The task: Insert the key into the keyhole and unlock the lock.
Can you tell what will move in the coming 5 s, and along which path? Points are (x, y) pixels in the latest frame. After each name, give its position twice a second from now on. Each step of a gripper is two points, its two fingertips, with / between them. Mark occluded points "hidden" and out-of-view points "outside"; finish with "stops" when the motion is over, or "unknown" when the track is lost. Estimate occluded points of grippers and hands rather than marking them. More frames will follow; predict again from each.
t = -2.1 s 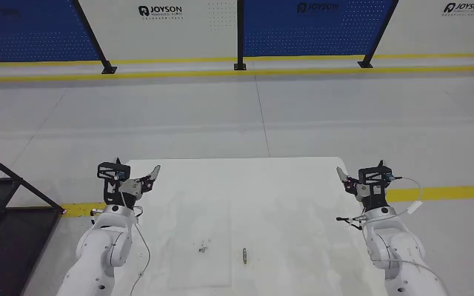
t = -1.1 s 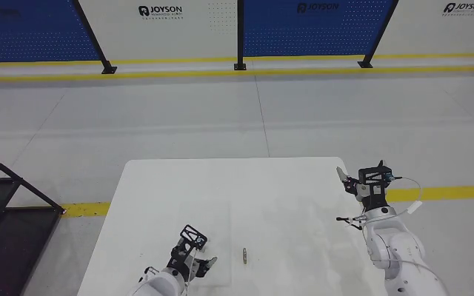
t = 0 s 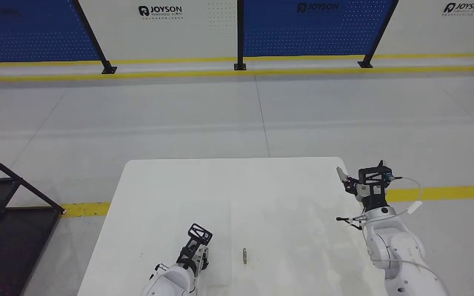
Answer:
small silver key: hidden hidden hidden (204, 237) (197, 238) (193, 239) (193, 239) (193, 239) (193, 238) (195, 237) (201, 237)
brass padlock: (244, 256) (244, 256) (244, 256) (244, 256) (244, 256) (244, 256) (244, 256) (244, 256) (245, 247) (246, 239) (251, 235)
robot's left gripper: (196, 243)/(210, 252) (199, 243)/(208, 248) (200, 244)/(202, 245) (206, 236)/(206, 236) (193, 238)/(193, 238) (190, 239)/(191, 239) (190, 239)/(191, 239) (190, 239)/(191, 239) (190, 239)/(191, 239) (192, 235)/(193, 235) (196, 236)/(196, 236)
robot's right gripper: (335, 169)/(383, 164) (335, 169)/(383, 164) (335, 169)/(383, 164) (335, 169)/(383, 164) (317, 187)/(361, 175) (252, 265)/(282, 231) (232, 278)/(262, 246) (232, 268)/(254, 246) (242, 255)/(245, 252) (243, 235)/(244, 234) (251, 233)/(252, 232)

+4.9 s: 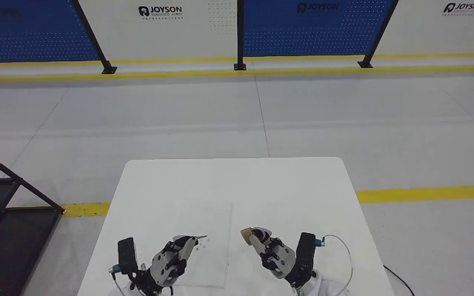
small silver key: (201, 237) (202, 236) (216, 229) (223, 228) (231, 226) (236, 225) (233, 225) (233, 226) (233, 227) stops
brass padlock: (251, 235) (252, 235) (256, 226) (256, 225) (255, 224) (254, 224) (251, 225) stops
robot's left gripper: (194, 237)/(195, 237) (196, 236)/(196, 236) (208, 229)/(208, 229) (223, 226)/(223, 227) (229, 227)/(229, 227) (228, 225)/(228, 225) (224, 223)/(224, 224) (224, 223)/(224, 224) (223, 224)/(223, 224) (226, 222)/(226, 222) (230, 222)/(230, 222)
robot's right gripper: (250, 234)/(251, 233) (251, 233)/(251, 232) (256, 224)/(256, 223) (261, 222)/(261, 221) (256, 222)/(256, 221) (253, 222)/(253, 221) (249, 223)/(249, 222) (246, 226)/(246, 225) stops

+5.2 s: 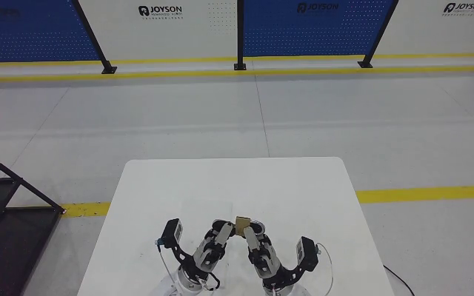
robot's left gripper: (230, 222)/(230, 223) (220, 213)/(220, 245) (218, 221)/(218, 244) (224, 223)/(222, 238) (228, 226)/(227, 234) (231, 226)/(231, 232) (233, 228)/(233, 229) stops

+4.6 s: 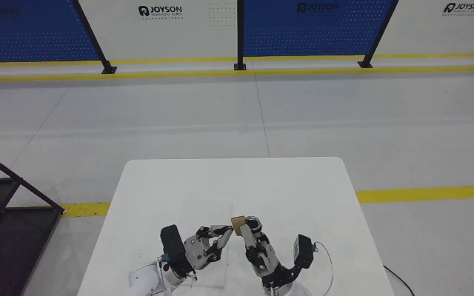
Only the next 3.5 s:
small silver key: (234, 227) (233, 226) (223, 229) (212, 235) (199, 246) hidden hidden hidden
brass padlock: (244, 225) (245, 223) (233, 225) (220, 229) (204, 239) (207, 238) (211, 238) (213, 237)
robot's left gripper: (233, 227)/(233, 228) (232, 226)/(233, 227) (212, 211)/(235, 246) (152, 219)/(181, 258) (132, 222)/(163, 258) stops
robot's right gripper: (242, 224)/(242, 223) (241, 223)/(241, 223) (247, 219)/(247, 218) (213, 231)/(213, 230) (198, 239)/(199, 239) (198, 246)/(199, 246) (186, 262)/(211, 238) (186, 270)/(217, 233)

